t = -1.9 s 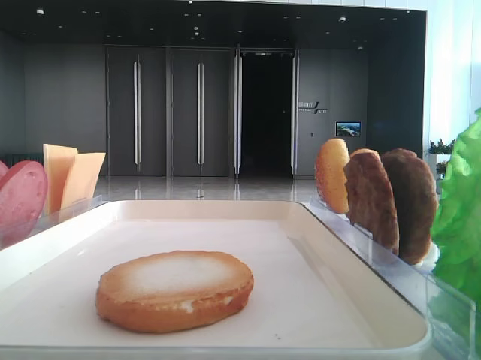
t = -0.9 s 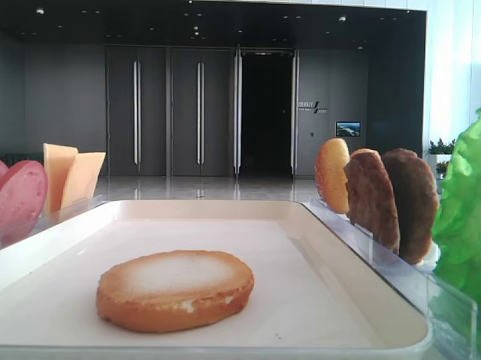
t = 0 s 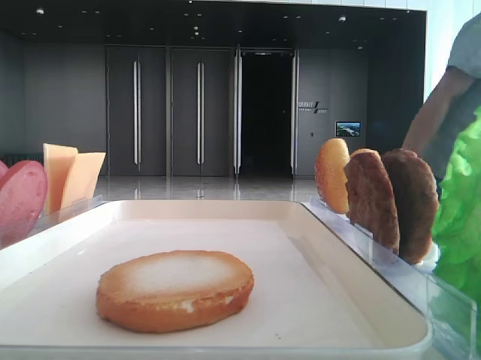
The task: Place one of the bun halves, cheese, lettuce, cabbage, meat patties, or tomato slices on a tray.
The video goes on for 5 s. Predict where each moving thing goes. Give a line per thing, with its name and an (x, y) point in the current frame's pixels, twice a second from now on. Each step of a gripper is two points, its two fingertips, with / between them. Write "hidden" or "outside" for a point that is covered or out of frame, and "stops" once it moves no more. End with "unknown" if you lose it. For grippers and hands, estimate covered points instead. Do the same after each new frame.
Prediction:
green lettuce leaf: (475, 209) (475, 209) (475, 208) (474, 205) (473, 201) (473, 197) (456, 105) hidden (34, 47) (92, 106) (127, 170)
robot's right gripper: outside outside outside outside outside outside outside outside outside (140, 35)/(141, 38) (137, 88)/(139, 91)

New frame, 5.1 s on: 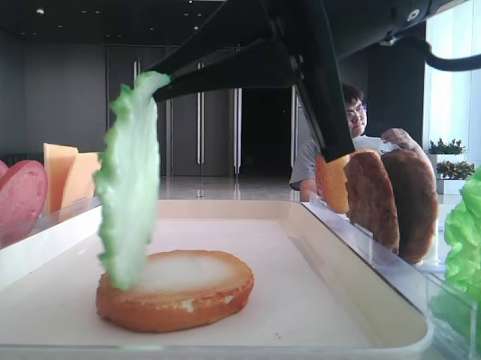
green lettuce leaf: (131, 180) (134, 184) (77, 202) (122, 213) (146, 219) (170, 255) (180, 268) stops
robot's right gripper: (140, 94)/(142, 97) (143, 97)/(144, 100) (103, 110)/(105, 113) (151, 132)/(153, 134) (184, 150)/(186, 152) (198, 172)/(234, 202) (271, 119)/(312, 145) outside outside stops

